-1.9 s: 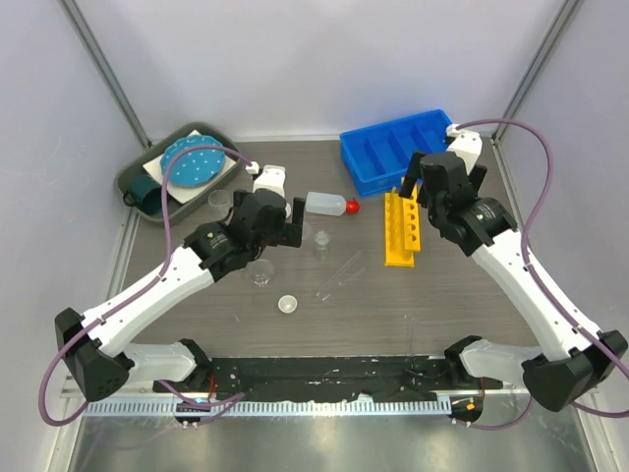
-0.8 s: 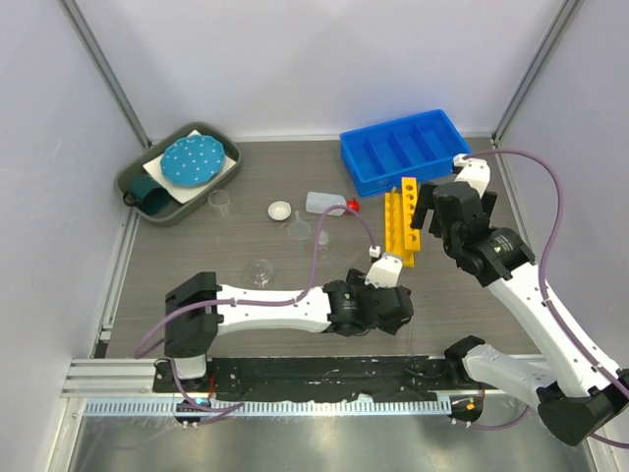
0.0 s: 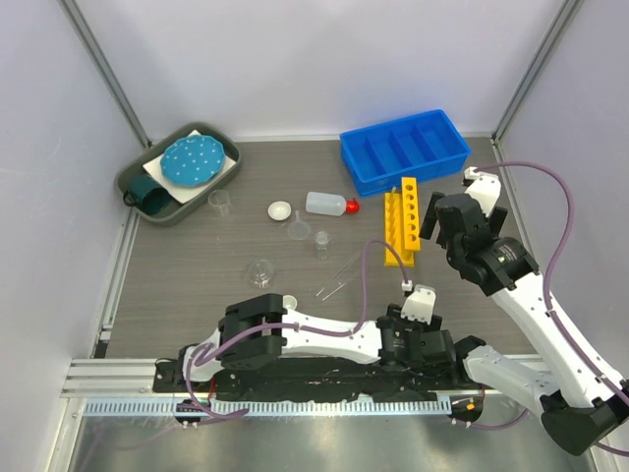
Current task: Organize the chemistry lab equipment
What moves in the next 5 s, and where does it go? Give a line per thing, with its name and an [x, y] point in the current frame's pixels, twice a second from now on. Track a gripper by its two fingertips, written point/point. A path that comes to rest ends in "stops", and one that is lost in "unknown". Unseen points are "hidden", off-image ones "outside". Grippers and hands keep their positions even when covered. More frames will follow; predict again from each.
clear glass test tube: hidden hidden hidden hidden [378, 300] [379, 291] [376, 295] [372, 299] [371, 298] [371, 298] [372, 288]
robot's left gripper: [399, 333]/[425, 341] [399, 337]/[418, 343] [398, 339]/[405, 341] [360, 316]/[366, 319] [372, 298]/[376, 301] [378, 292]/[377, 295] [375, 299]/[374, 300] [371, 303]/[370, 304] [370, 301]/[368, 302] [369, 301]/[367, 302] [371, 278]/[368, 284]
robot's right gripper: [434, 222]/[474, 233] [436, 226]/[476, 236] [434, 228]/[474, 238] [428, 232]/[467, 241] [402, 257]/[434, 258] [381, 296]/[399, 288] [378, 295]/[390, 286] [373, 283]/[382, 276] [374, 287]/[381, 281] [374, 288]/[378, 286] [373, 279]/[377, 277]

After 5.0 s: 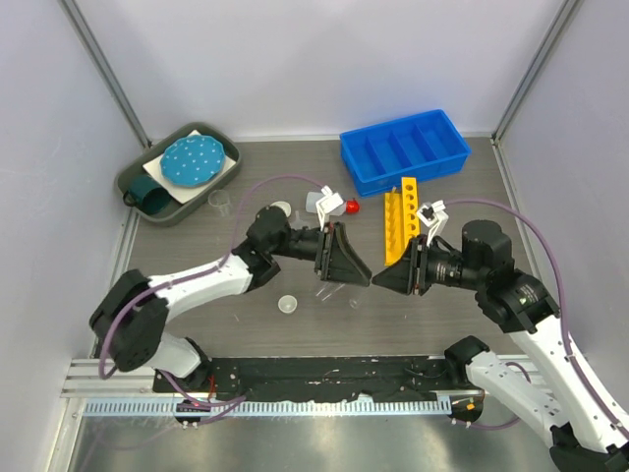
clear glass test tube: [372, 287] [390, 221] [395, 188] [401, 178] [398, 184] [395, 192] hidden hidden hidden [399, 194] [399, 194]
robot's left gripper: [371, 275]/[369, 281] [303, 228]/[336, 233] [259, 252]/[294, 255] [258, 256]/[293, 258] [259, 255]/[294, 256] [259, 255]/[294, 256] [259, 256]/[294, 258] [269, 262]/[305, 268] [296, 268]/[321, 276] [311, 272]/[330, 281] [318, 274]/[332, 282]
robot's right gripper: [374, 278]/[378, 276] [388, 215]/[396, 215] [394, 164]/[403, 165] [406, 161]/[414, 163] [401, 167]/[408, 169] [395, 179]/[402, 181] [388, 186]/[403, 189] [380, 174]/[411, 177] [374, 217]/[409, 216] [376, 233]/[411, 232] [375, 235]/[410, 233]

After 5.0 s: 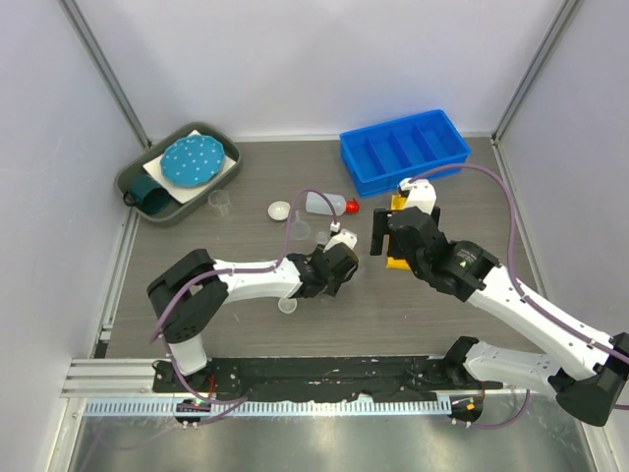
clear glass test tube: hidden hidden hidden hidden [361, 256] [360, 313] [360, 324] [361, 329] [364, 327] [379, 308] [396, 265]
robot's left gripper: [319, 275]/[332, 282] [323, 277]/[333, 283] [328, 278]/[334, 281] [325, 278]/[330, 281] [343, 269]/[349, 272] [351, 317]/[353, 322] [349, 332]/[349, 337] [353, 331]/[353, 336] [353, 332]/[352, 337] [353, 321]/[351, 346] [309, 260]/[339, 277]
robot's right gripper: [375, 235]/[410, 234] [373, 240]/[407, 238] [370, 243]/[404, 240] [371, 244]/[404, 242] [392, 256]/[425, 254] [388, 298]/[408, 288] [390, 315]/[404, 305] [386, 315]/[392, 310] [387, 312]/[389, 310] [385, 303]/[389, 301] [391, 254]/[397, 253]

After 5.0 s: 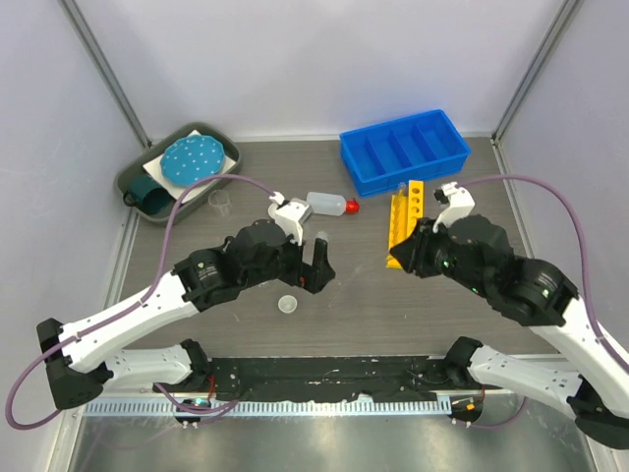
clear glass test tube: [398, 261] [420, 208] [424, 175] [426, 171] [418, 182] [415, 186] [415, 186] [415, 186] hidden [415, 186] [415, 186]
robot's left gripper: [302, 258]/[334, 273] [281, 267]/[315, 278] [284, 276]/[317, 289] [284, 276]/[317, 289] [283, 277]/[316, 290] [283, 277]/[315, 290] [282, 277]/[315, 290] [291, 283]/[323, 298] [316, 282]/[344, 299] [328, 288]/[351, 301] [338, 291]/[350, 298]
robot's right gripper: [391, 250]/[398, 249] [425, 188]/[433, 189] [427, 161]/[434, 162] [429, 158]/[436, 160] [421, 172]/[427, 174] [416, 179]/[422, 180] [410, 179]/[425, 181] [404, 175]/[430, 178] [398, 205]/[426, 207] [401, 219]/[428, 221] [402, 223]/[427, 224]

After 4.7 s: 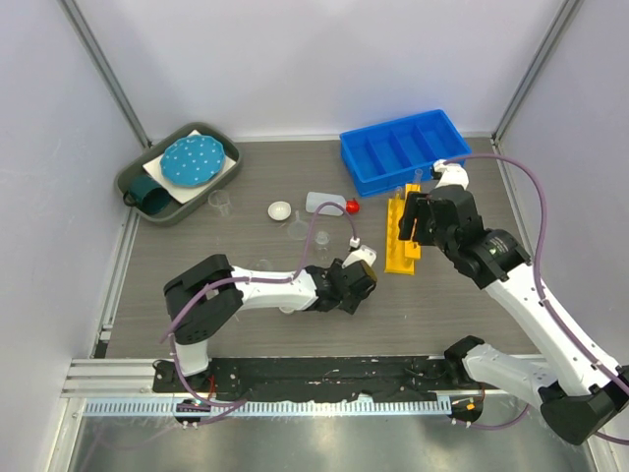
thin glass test tube: hidden hidden hidden [361, 316] [361, 321] [362, 324] [361, 322] [360, 321] [367, 314] [370, 289] [383, 238]
robot's left gripper: [334, 289]/[351, 299] [338, 292]/[346, 297] [338, 300]/[341, 302] [353, 322]/[356, 325] [349, 326]/[350, 329] [349, 332]/[349, 334] [349, 327]/[349, 329] [349, 325]/[348, 328] [348, 324]/[348, 326] [342, 290]/[354, 309] [278, 261]/[312, 268]
robot's right gripper: [402, 223]/[428, 224] [403, 224]/[426, 225] [403, 229]/[426, 231] [403, 257]/[423, 255] [396, 300]/[410, 294] [387, 310]/[399, 305] [380, 307]/[388, 303] [378, 303]/[382, 301] [378, 302]/[380, 301] [372, 287]/[375, 287] [387, 221]/[392, 221]

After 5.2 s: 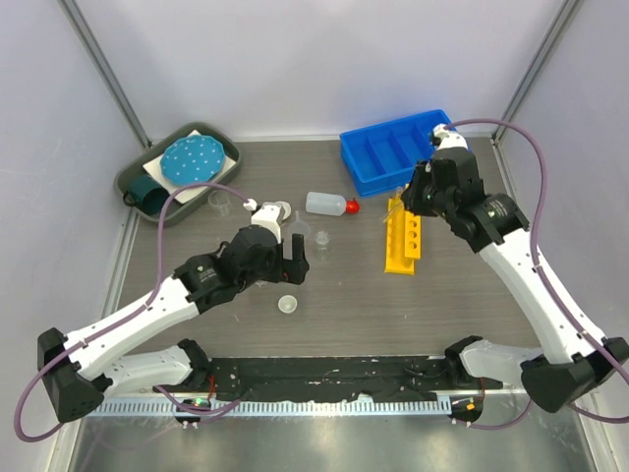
thin glass test tube: [397, 206] [418, 190] [419, 193] [416, 196] [412, 203] [412, 204] [412, 204] hidden hidden hidden [412, 204]
robot's left gripper: [272, 259]/[307, 265] [271, 273]/[305, 279] [272, 272]/[306, 278] [272, 273]/[306, 279] [272, 273]/[305, 279] [271, 273]/[305, 279] [270, 273]/[303, 278] [256, 273]/[291, 277] [244, 263]/[280, 265] [239, 263]/[272, 261] [236, 260]/[268, 255]
robot's right gripper: [406, 197]/[412, 197] [425, 175]/[430, 176] [426, 177]/[431, 177] [420, 181]/[425, 182] [416, 197]/[421, 197] [413, 196]/[422, 198] [402, 198]/[423, 200] [374, 189]/[398, 187] [368, 216]/[392, 212] [364, 225]/[388, 221] [354, 238]/[377, 233]

